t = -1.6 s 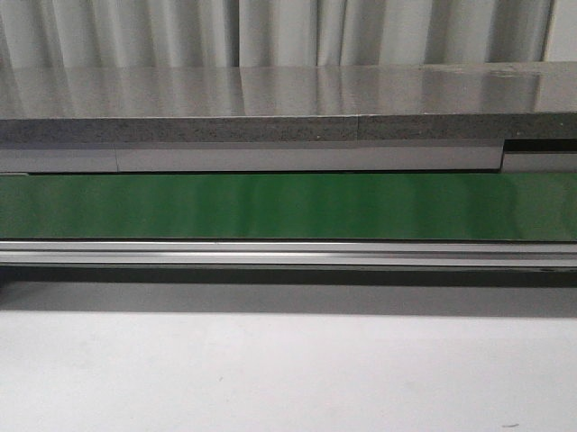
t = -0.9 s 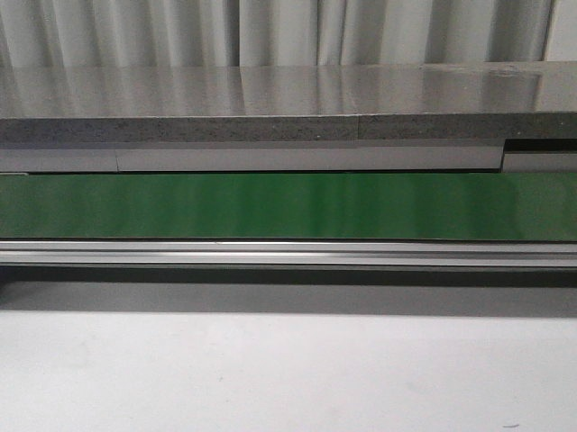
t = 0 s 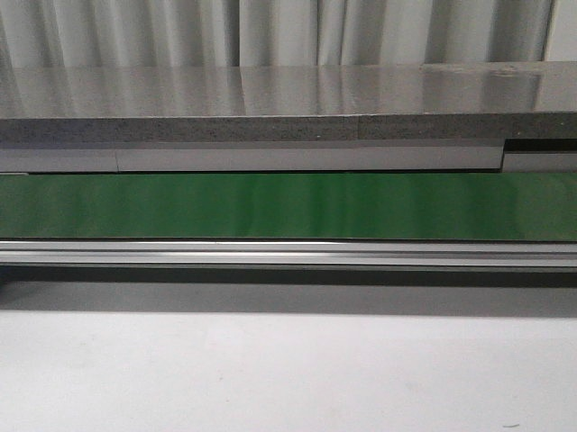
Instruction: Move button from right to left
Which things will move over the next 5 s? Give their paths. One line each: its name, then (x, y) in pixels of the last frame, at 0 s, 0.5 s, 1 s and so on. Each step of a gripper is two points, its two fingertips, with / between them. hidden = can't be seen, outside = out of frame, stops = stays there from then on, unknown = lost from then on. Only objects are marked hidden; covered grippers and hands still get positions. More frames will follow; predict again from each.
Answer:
yellow and black push button: hidden hidden hidden hidden hidden hidden hidden hidden hidden (563, 181) (529, 184)

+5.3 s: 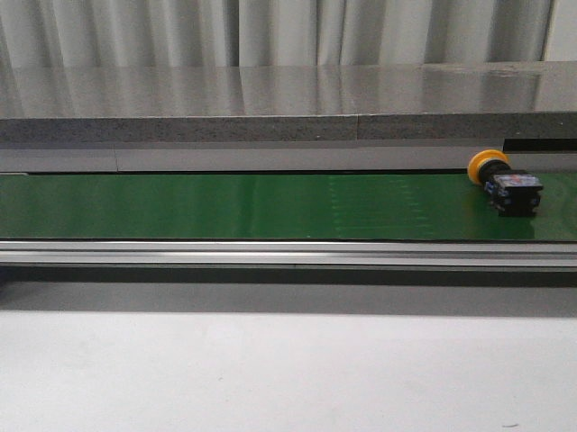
yellow and black push button: (506, 184) (465, 184) (426, 184) (385, 184) (347, 184) (308, 184) (269, 184) (231, 184) (192, 184) (153, 185) (117, 179)
left gripper: outside outside outside outside outside outside (0, 51)/(65, 38) (77, 104)/(158, 89) (87, 154)/(173, 146) (80, 165)/(168, 158) (70, 195)/(145, 193)

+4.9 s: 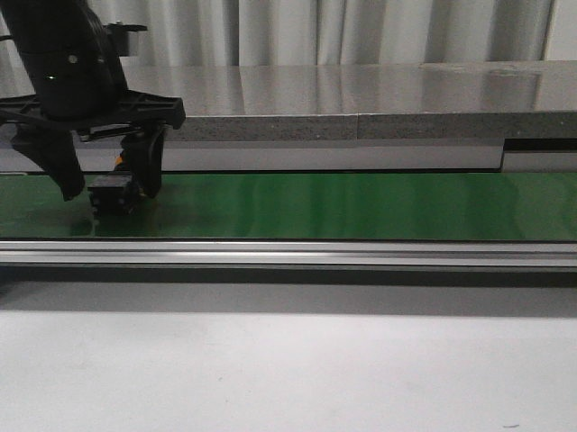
yellow and black push button: (120, 185) (104, 159) hidden hidden hidden hidden hidden hidden hidden hidden hidden
left gripper: (69, 200)/(151, 197) (71, 178)/(121, 178) outside outside outside outside outside outside outside outside outside

